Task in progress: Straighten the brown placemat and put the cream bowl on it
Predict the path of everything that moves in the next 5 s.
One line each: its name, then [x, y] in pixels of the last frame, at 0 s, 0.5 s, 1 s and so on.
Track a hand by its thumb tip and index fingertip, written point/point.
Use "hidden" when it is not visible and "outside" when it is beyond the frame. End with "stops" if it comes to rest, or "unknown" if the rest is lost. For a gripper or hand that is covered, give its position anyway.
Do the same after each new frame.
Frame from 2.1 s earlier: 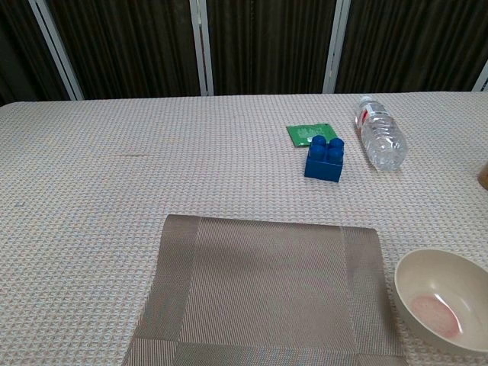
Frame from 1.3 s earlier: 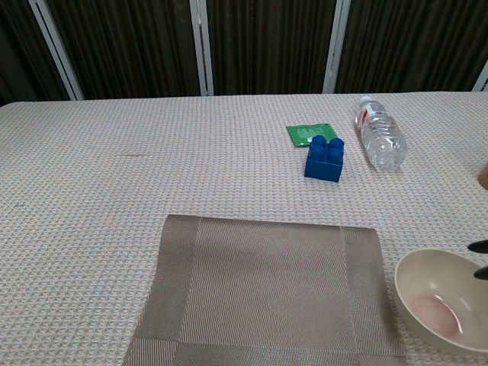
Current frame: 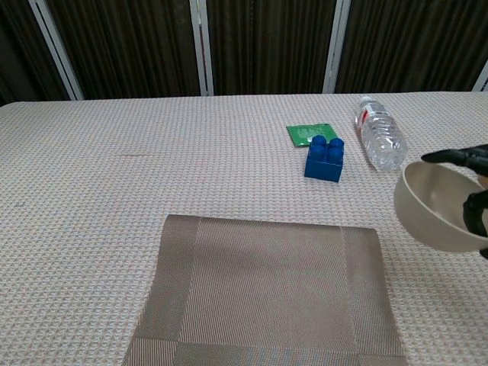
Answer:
cream bowl: [446, 206] [458, 160] [450, 175] [454, 179] stops
brown placemat: [268, 296] [268, 296] [268, 296] [268, 296] [268, 296] [268, 296] [268, 296] [268, 296] [268, 296] [270, 293] [264, 281]
left robot hand: outside outside outside outside [13, 261]/[51, 180] [96, 351]/[136, 321] [104, 364]/[146, 360] [116, 364]/[154, 363] [126, 364]/[151, 364] [148, 346]/[157, 343] [179, 207]/[184, 200]
right robot hand: [482, 252]/[483, 234] [481, 192]/[481, 175] [483, 202]/[460, 164] outside outside outside outside outside outside outside outside

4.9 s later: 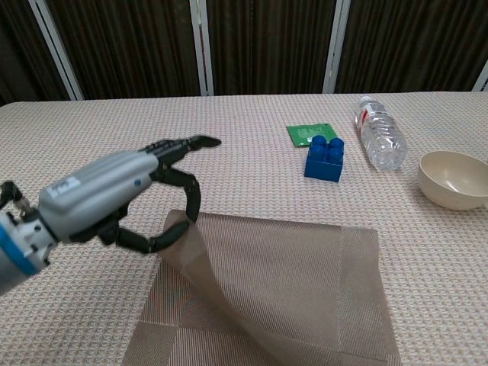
brown placemat: [265, 290] [258, 223] [200, 223] [210, 233] [210, 233] [210, 233] [210, 233] [210, 233] [207, 231] [206, 230] [211, 233]
left robot hand: [186, 225]/[191, 218] [136, 90]/[137, 81] [73, 117]/[79, 91] outside outside outside outside outside outside outside outside
right robot hand: outside outside outside outside [474, 297]/[384, 210] [383, 275]/[312, 208] [360, 294]/[291, 229] [352, 295]/[284, 230] [332, 272]/[278, 208] [329, 265]/[316, 254] [341, 266]/[337, 260]

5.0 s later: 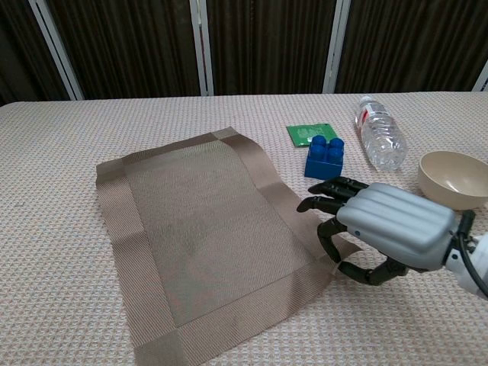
brown placemat: [211, 233] [305, 263] [347, 248] [343, 240] [343, 240] [343, 240] [343, 240] [344, 240] [346, 240] [347, 241] [342, 245]
blue toy block: [324, 159] [328, 159] [329, 153] stops
left robot hand: outside outside outside outside outside [103, 259]/[140, 218] [135, 275]/[171, 237] [153, 281]/[184, 247] [166, 280]/[189, 264] [176, 273]/[187, 272] [176, 270]/[183, 271]
right robot hand: [341, 266]/[337, 260] [474, 271]/[465, 265] [486, 162]/[451, 147] [486, 164]/[407, 95] outside outside outside outside outside outside outside

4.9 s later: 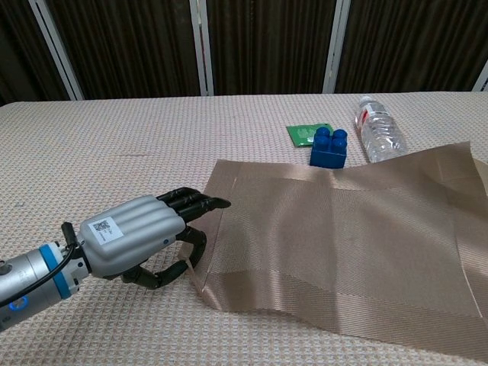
cream bowl: [456, 180] [456, 180] [456, 180] [456, 180] [456, 180] [456, 180] [456, 180] [455, 179] [452, 169] [438, 156] [388, 171]
brown placemat: [348, 241] [318, 260] [281, 275] [273, 277] [268, 278] stops
left robot hand: [185, 265]/[191, 265] [141, 290]/[149, 293] [86, 320]/[95, 323] [49, 346]/[108, 275] [27, 361]/[115, 246] outside outside outside outside outside outside
right robot hand: outside outside outside outside outside outside [486, 200]/[467, 139] [484, 206]/[453, 166] [469, 200]/[474, 188] [458, 190]/[463, 179] [419, 208]/[424, 197]

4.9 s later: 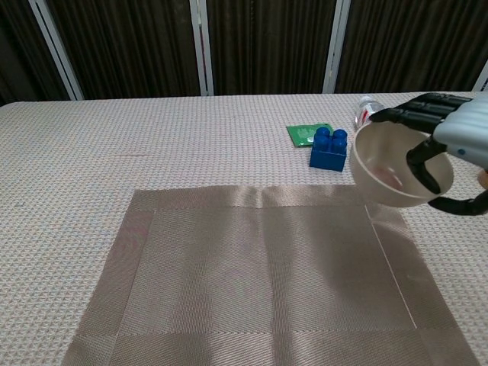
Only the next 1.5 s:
cream bowl: [401, 163] [335, 202] [281, 233] [280, 233]
right robot hand: [431, 201]/[437, 191] [370, 234]/[371, 224] [331, 260]/[311, 235] [371, 259]/[281, 173]

